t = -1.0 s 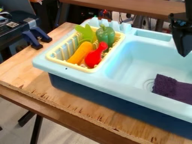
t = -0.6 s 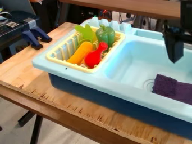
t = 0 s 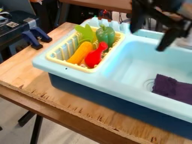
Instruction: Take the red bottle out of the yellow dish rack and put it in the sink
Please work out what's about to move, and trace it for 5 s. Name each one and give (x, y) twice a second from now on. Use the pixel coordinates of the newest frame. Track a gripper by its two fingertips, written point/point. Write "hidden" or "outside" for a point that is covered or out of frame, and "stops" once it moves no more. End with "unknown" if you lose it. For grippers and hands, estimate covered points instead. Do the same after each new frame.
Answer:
red bottle with orange label: (94, 58) (94, 58) (94, 58) (94, 58) (94, 58) (94, 58) (94, 58) (93, 55) (105, 40) (122, 38) (130, 54)
black robot gripper: (132, 32)/(158, 50) (106, 23)/(127, 44) (94, 23)/(111, 43) (97, 29)/(111, 48) (96, 33)/(111, 53) (89, 39)/(104, 58) (92, 45)/(103, 59) (95, 42)/(102, 50) (105, 24)/(113, 32) (119, 20)/(128, 27) (124, 35)/(133, 40)

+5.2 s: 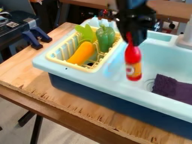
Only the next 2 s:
red bottle with orange label: (133, 60) (122, 71) (127, 77) (124, 79) (119, 77)
black robot gripper: (126, 41)/(135, 46) (118, 55)/(127, 59) (123, 62)/(133, 67) (115, 65)/(131, 72) (110, 63)/(132, 71)

